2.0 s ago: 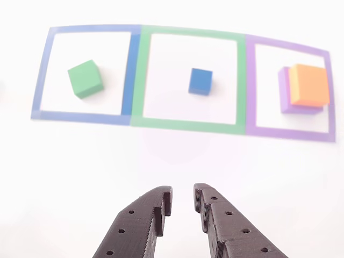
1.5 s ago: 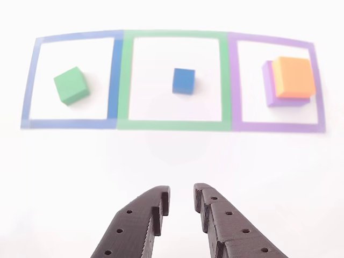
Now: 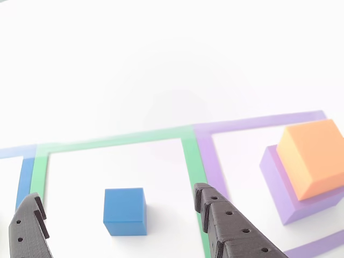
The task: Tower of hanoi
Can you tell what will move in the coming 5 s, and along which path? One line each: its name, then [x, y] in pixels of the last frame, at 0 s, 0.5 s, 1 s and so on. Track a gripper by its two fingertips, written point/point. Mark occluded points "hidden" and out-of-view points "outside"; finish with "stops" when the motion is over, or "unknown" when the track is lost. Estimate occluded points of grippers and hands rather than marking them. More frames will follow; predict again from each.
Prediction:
small blue cube: [125, 211] [130, 206] [134, 200] [149, 199] [164, 199] [168, 199] stops
orange block: [315, 159] [329, 151] [343, 143] hidden hidden hidden [343, 185] [337, 160] [334, 148] [343, 156] hidden
black two-finger gripper: [35, 195]/[197, 186] [35, 195]/[197, 186] [35, 195]/[197, 186] [81, 191]/[198, 186] [126, 187]/[198, 186] [137, 186]/[199, 186] stops

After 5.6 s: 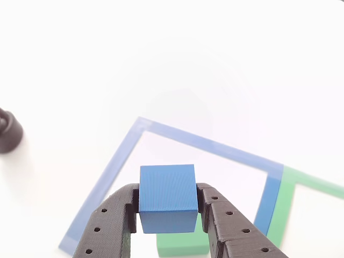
small blue cube: [168, 199] [168, 199] [168, 199] [168, 199] [168, 199] [168, 199] [165, 216] [161, 244] hidden hidden hidden
black two-finger gripper: [137, 186]/[199, 186] [137, 186]/[199, 186] [137, 186]/[199, 186] [137, 186]/[199, 186] [137, 186]/[199, 186] [137, 186]/[199, 186] [129, 186]/[198, 186] [117, 186]/[198, 186] [117, 186]/[197, 186] [125, 186]/[197, 186] [133, 186]/[197, 186]

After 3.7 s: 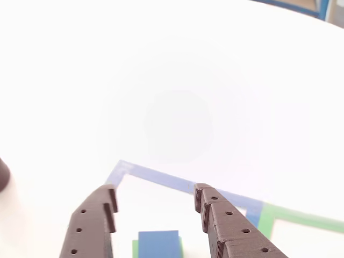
orange block: hidden hidden hidden [146, 58] [120, 115] [93, 173] [84, 210] [107, 213] [129, 210] [137, 207] [135, 202]
black two-finger gripper: [112, 187]/[197, 186] [120, 186]/[197, 186] [128, 186]/[197, 186] [137, 186]/[197, 186] [84, 193]/[197, 186] [32, 201]/[197, 186] [0, 205]/[197, 186] [0, 205]/[197, 186] [0, 205]/[197, 186] [10, 202]/[197, 186] [34, 195]/[197, 186]

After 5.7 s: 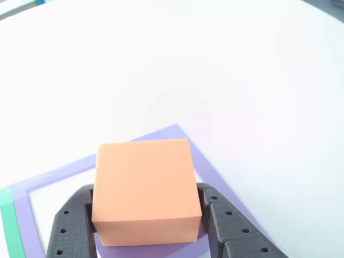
small blue cube: hidden hidden hidden hidden [43, 185] [74, 152] [19, 180] hidden hidden hidden hidden

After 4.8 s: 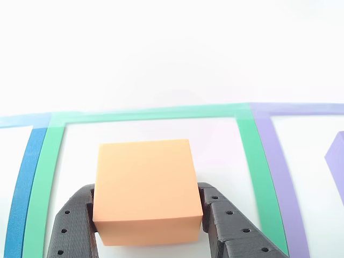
small blue cube: hidden hidden hidden hidden hidden [109, 86] [170, 70] [146, 104] [129, 142] [118, 178] [139, 206]
orange block: [147, 193] [147, 195] [143, 210] [144, 230] [178, 184] [232, 106] [271, 110] [274, 143] [291, 182] [313, 223] [343, 257]
black two-finger gripper: [92, 187]/[200, 186] [92, 187]/[198, 186] [73, 188]/[197, 186] [76, 188]/[197, 186] [122, 188]/[197, 186] [169, 188]/[197, 186] [169, 188]/[197, 186] [106, 187]/[197, 186] [66, 191]/[197, 186] [36, 196]/[197, 186] [24, 198]/[197, 186]

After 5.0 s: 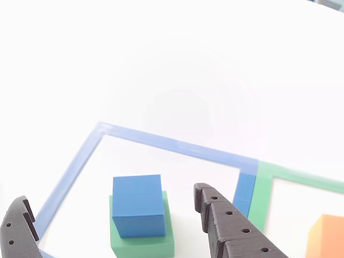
small blue cube: [139, 206] [146, 198] [163, 202] [166, 201] [168, 200] stops
orange block: [343, 257] [343, 253] [343, 257] [343, 257] [343, 257] [343, 257] [300, 239] [207, 178] [136, 141] [78, 162] [35, 215]
black two-finger gripper: [24, 198]/[197, 186] [24, 198]/[197, 186] [32, 196]/[197, 186] [75, 192]/[198, 186] [119, 188]/[199, 186] [137, 186]/[199, 186] stops

